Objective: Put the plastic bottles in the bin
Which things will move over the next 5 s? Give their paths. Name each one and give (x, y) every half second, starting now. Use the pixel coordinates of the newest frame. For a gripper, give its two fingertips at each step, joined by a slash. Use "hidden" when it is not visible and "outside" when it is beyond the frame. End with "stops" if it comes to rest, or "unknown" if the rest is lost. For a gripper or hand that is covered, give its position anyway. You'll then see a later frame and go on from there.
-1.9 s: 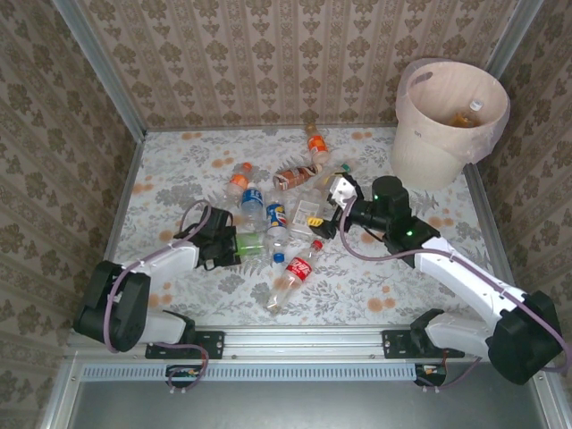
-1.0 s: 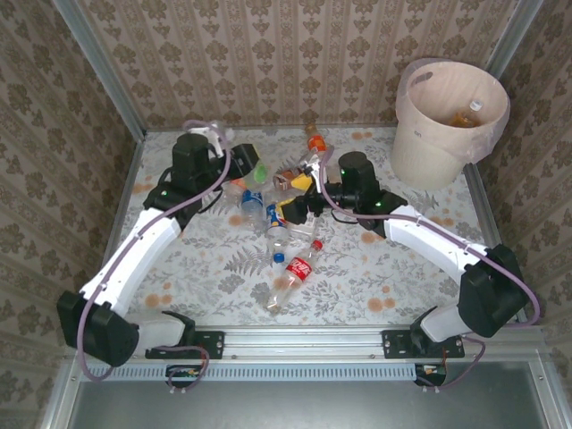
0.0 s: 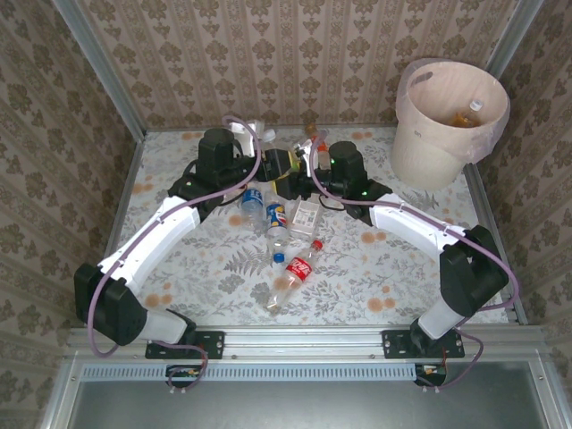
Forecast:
green-label bottle with white cap: (285, 163) (290, 164) (377, 96) hidden hidden hidden hidden hidden hidden hidden hidden
robot's left gripper: (279, 157)/(291, 157) (253, 150)/(278, 146) (196, 178)/(222, 160) (180, 194)/(199, 170) (181, 198)/(199, 173) (186, 204)/(204, 179) (191, 208)/(207, 182) (187, 210)/(202, 182) stops
robot's right gripper: (271, 181)/(280, 172) (281, 181)/(292, 173) (355, 118)/(373, 115) (436, 76)/(455, 80) (433, 83)/(459, 92) (424, 90)/(454, 98) (370, 106)/(404, 111) (326, 148)/(356, 153) (319, 168)/(346, 175) (326, 176)/(352, 184) (334, 178)/(352, 184)

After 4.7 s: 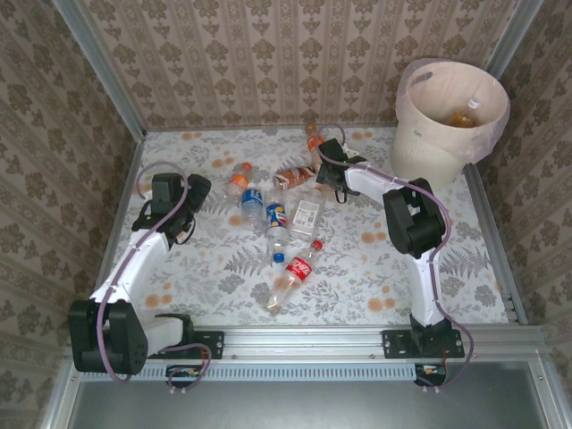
clear bottle with green cap: (333, 180) (343, 179) (351, 169) (377, 137) (412, 112) hidden hidden hidden hidden hidden hidden
robot's left gripper: (189, 212)/(203, 185) (190, 213)/(204, 186) (191, 214)/(205, 187) (197, 214)/(213, 188) (221, 186)/(242, 167) (221, 186)/(242, 167) (221, 190)/(243, 172) (222, 193)/(244, 175) (222, 193)/(246, 176) (238, 190)/(267, 182) (224, 181)/(252, 180)
robot's right gripper: (329, 177)/(353, 184) (337, 183)/(353, 188) (347, 185)/(362, 189) (357, 140)/(375, 141) (429, 95)/(448, 101) (465, 92)/(484, 100) (463, 95)/(489, 105) (437, 89)/(470, 99) (393, 107)/(427, 114) (384, 142)/(414, 148) (377, 157)/(405, 164)

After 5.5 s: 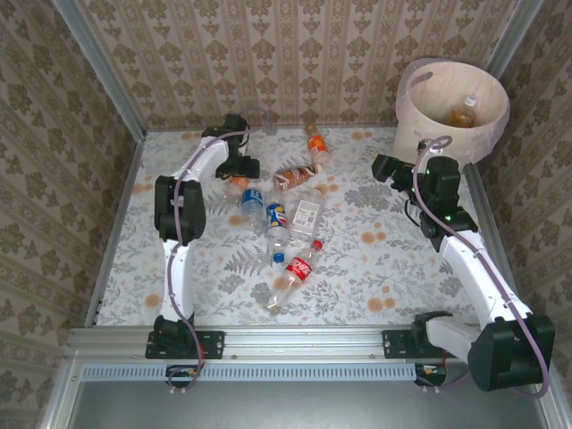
orange-label bottle with orange cap: (238, 182) (235, 182) (237, 169) (254, 151) (276, 153) (298, 156) (310, 157) (335, 151) (401, 112) (435, 81) (435, 78)
robot's left gripper: (229, 176)/(252, 177) (235, 179)/(249, 179) (223, 172)/(236, 170) (265, 147)/(276, 142) (289, 144)/(299, 139) (297, 149)/(307, 143) (297, 150)/(314, 141) (284, 131)/(305, 123) (237, 150)/(262, 137) (202, 169)/(229, 152) (199, 187)/(225, 170)
robot's right gripper: (379, 157)/(407, 165) (379, 160)/(408, 168) (363, 167)/(392, 171) (316, 182)/(343, 182) (279, 177)/(302, 174) (282, 171)/(298, 169) (289, 171)/(304, 168) (317, 171)/(332, 169) (392, 117)/(410, 118) (421, 88)/(438, 91) (413, 93)/(437, 97)

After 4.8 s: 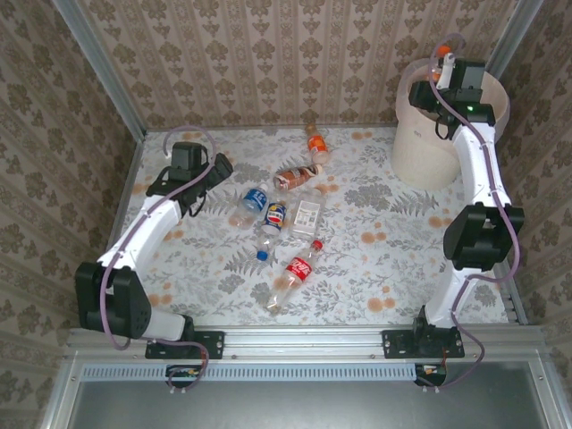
orange-label bottle with orange cap: (435, 78) hidden hidden hidden (421, 107) stops
blue-label water bottle: (250, 206) (250, 206) (250, 206) (250, 206) (250, 206) (251, 198) (253, 184) (255, 170) (286, 161) (297, 157) (306, 154)
robot's left gripper: (197, 183)/(223, 165) (204, 189)/(229, 172) (212, 188)/(240, 176) (226, 199)/(253, 200) (236, 210)/(258, 214) (237, 212)/(255, 216) (237, 212)/(251, 215) (248, 181)/(261, 182) (283, 174)/(294, 175) (299, 167)/(308, 168) (306, 167)/(313, 169)
robot's right gripper: (417, 90)/(438, 93) (410, 92)/(436, 96) (403, 99)/(433, 103) (376, 131)/(410, 135) (385, 147)/(419, 155) (386, 146)/(419, 155) (384, 146)/(416, 155) (368, 147)/(399, 151) (336, 156)/(362, 157) (309, 143)/(327, 144) (302, 147)/(319, 149)

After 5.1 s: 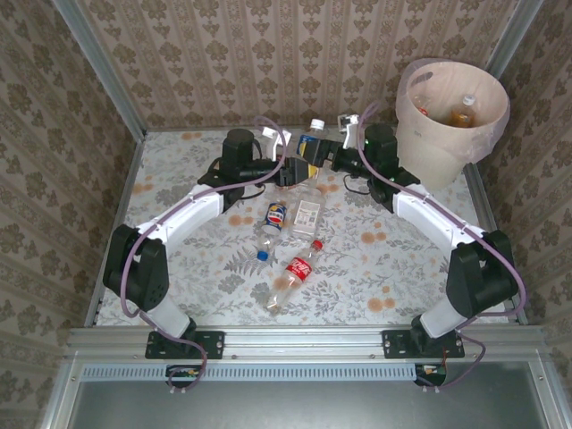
blue-label water bottle: (307, 154) (310, 155) (321, 149) (372, 130) (422, 96) (450, 87) hidden hidden hidden hidden hidden
robot's left gripper: (307, 167)/(314, 169) (309, 167)/(315, 169) (303, 165)/(318, 169) (284, 159)/(304, 161) (269, 160)/(292, 159) (265, 159)/(289, 158) (262, 160)/(286, 158) (258, 163)/(281, 158) (252, 167)/(275, 158) (245, 172)/(267, 160) (243, 177)/(265, 163)
robot's right gripper: (301, 147)/(317, 149) (303, 146)/(312, 148) (314, 141)/(326, 142) (364, 125)/(381, 125) (419, 81)/(439, 84) (452, 81)/(472, 85) (475, 87)/(507, 95) (460, 88)/(499, 98) (389, 115)/(425, 119) (338, 168)/(369, 170) (311, 192)/(340, 195)

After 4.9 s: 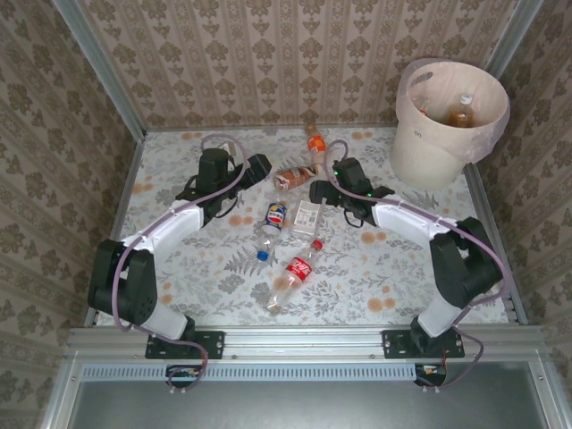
square clear bottle with white label: (307, 214) (307, 214) (314, 215) (335, 213) (355, 196) (361, 156) (396, 108) (440, 74) (442, 107) hidden hidden
robot's left gripper: (244, 177)/(266, 163) (242, 178)/(263, 163) (241, 181)/(263, 166) (242, 185)/(264, 170) (243, 187)/(265, 172) stops
robot's right gripper: (316, 190)/(346, 192) (298, 206)/(327, 211) (299, 214)/(328, 219) (323, 211)/(346, 217) (337, 211)/(359, 217) (335, 172)/(356, 176) (374, 106)/(398, 110) (437, 65)/(464, 76) (443, 82)/(478, 94) (435, 85)/(470, 96) (411, 87)/(447, 91)

